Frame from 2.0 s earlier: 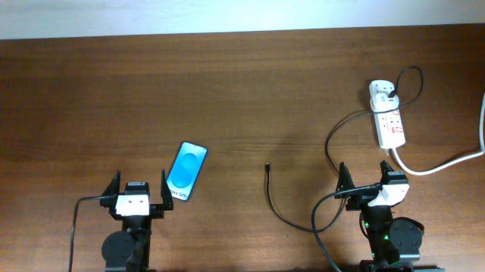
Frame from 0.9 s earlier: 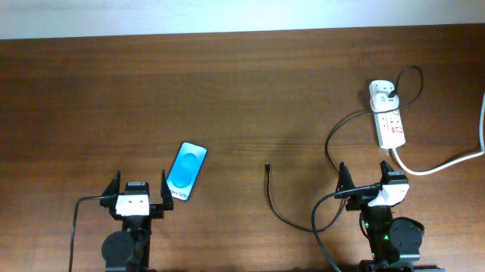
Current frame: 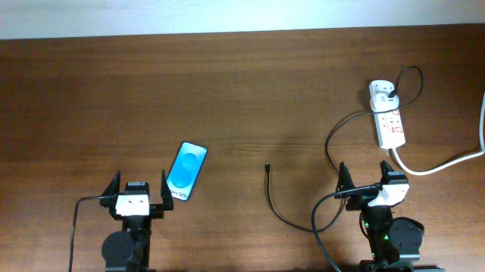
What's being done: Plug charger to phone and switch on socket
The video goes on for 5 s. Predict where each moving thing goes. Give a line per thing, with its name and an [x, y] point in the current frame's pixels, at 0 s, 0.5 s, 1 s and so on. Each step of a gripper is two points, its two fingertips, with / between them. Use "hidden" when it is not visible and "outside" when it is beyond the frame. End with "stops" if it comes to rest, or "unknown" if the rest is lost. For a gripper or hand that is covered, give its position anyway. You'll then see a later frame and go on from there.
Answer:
blue-screen smartphone: [185, 171] [185, 171] [185, 171] [185, 171] [184, 175] [183, 179] [188, 172] [206, 149] [228, 135] [228, 124] [228, 114]
robot's left gripper: [120, 172]/[162, 171] [115, 160]/[163, 165] [148, 160]/[184, 161] [165, 168]/[197, 177] [178, 161]/[201, 169] [173, 168]/[202, 178] [175, 170]/[200, 175] [193, 154]/[219, 150] [217, 133]/[240, 123] [215, 129]/[237, 113] [215, 119]/[232, 97]
robot's right gripper: [342, 163]/[381, 161] [343, 163]/[381, 161] [343, 163]/[381, 161] [343, 163]/[381, 161] [343, 163]/[381, 161] [343, 163]/[381, 161] [343, 163]/[381, 161] [343, 163]/[381, 161] [300, 201]/[315, 183] [303, 201]/[313, 183] [258, 160]/[276, 135]

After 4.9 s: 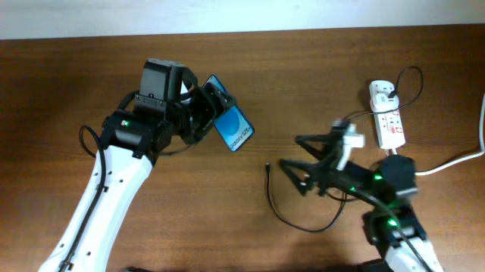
blue-screen smartphone: [226, 113] [236, 116] [237, 117] [239, 118] [240, 125] [240, 133] [241, 134] [239, 131] [221, 127] [215, 150] [215, 168]
robot's left gripper: [214, 122]/[233, 102] [223, 125]/[240, 103] [220, 124]/[237, 101] [198, 108]/[231, 90] [176, 179]/[201, 161] [230, 140]/[236, 124] [222, 126]/[225, 115] [233, 125]/[234, 118] [217, 118]/[217, 117] [214, 139]/[215, 139] [210, 156]/[211, 155]
robot's right gripper: [284, 160]/[300, 139] [228, 122]/[241, 111] [233, 117]/[234, 117] [238, 117]/[238, 117] [243, 133]/[243, 133] [243, 132]/[243, 132] [244, 133]/[244, 134] [244, 132]/[244, 132] [243, 129]/[242, 139] [266, 163]/[294, 172] [266, 170]/[292, 174]

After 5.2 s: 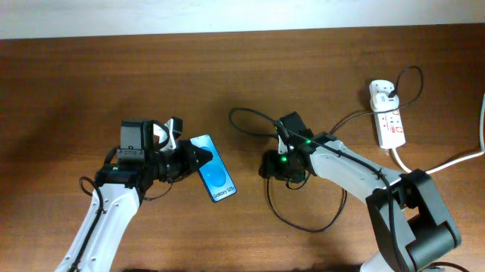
blue-screen smartphone: [213, 168] [217, 148] [221, 128] [223, 126] [223, 129] [225, 131] [227, 132] [229, 135] [234, 143] [234, 160] [242, 169]
robot's left gripper: [210, 156]/[211, 156] [210, 158]/[211, 158] [224, 122]/[224, 122] [223, 111]/[224, 111] [224, 114]/[225, 113] [225, 116]/[225, 116] [232, 116]/[232, 116] [235, 123]/[235, 123] [240, 125]/[241, 125] [235, 142]/[235, 142] [237, 161]/[245, 158]
robot's right gripper: [260, 173]/[278, 176] [265, 178]/[265, 178] [266, 198]/[266, 198] [248, 191]/[249, 191] [247, 191]/[247, 190] [246, 187]/[246, 187] [243, 187]/[243, 187] [237, 191]/[237, 191] [242, 188]/[243, 185] [261, 183]/[282, 173] [269, 185]/[293, 176]

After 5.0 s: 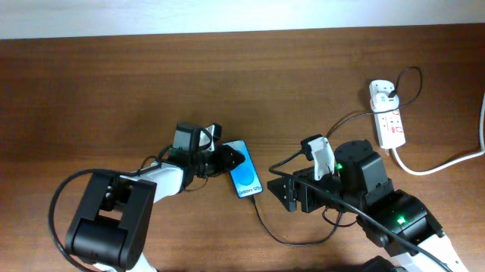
white power strip: [387, 114] [387, 114] [387, 114] [387, 114] [387, 114] [387, 114] [387, 114] [383, 115] [376, 115] stops
robot's left gripper: [238, 159]/[245, 156] [231, 159]/[243, 150] [225, 159]/[240, 149] [208, 172]/[236, 158] [146, 202]/[187, 206] [102, 201]/[151, 201] stops
robot's right gripper: [269, 185]/[293, 176] [270, 185]/[296, 176] [275, 183]/[305, 175] [299, 161]/[335, 164] [390, 121]/[390, 121] [406, 109]/[406, 109] [397, 109]/[397, 109] [395, 108]/[395, 109] [383, 108]/[383, 108] [389, 105]/[389, 105] [382, 109]/[383, 109]

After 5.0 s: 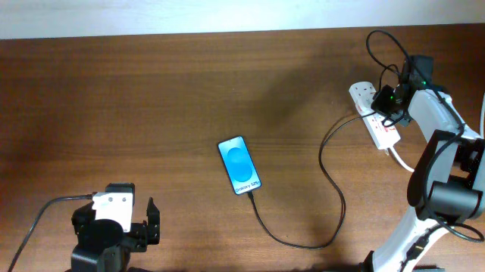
robot's left gripper: [101, 201]/[150, 201] [101, 201]/[150, 201] [101, 201]/[150, 201] [101, 201]/[150, 201] [101, 201]/[150, 201] [101, 207]/[149, 208] [101, 207]/[149, 208] [101, 207]/[149, 208] [97, 206]/[146, 205] [122, 173]/[163, 169] [130, 170]/[171, 171]
robot's right gripper: [382, 109]/[382, 109] [386, 104]/[386, 104] [383, 109]/[383, 109] [382, 109]/[382, 109] [410, 119]/[410, 119] [442, 186]/outside [397, 163]/[444, 174] [351, 160]/[386, 164] stops

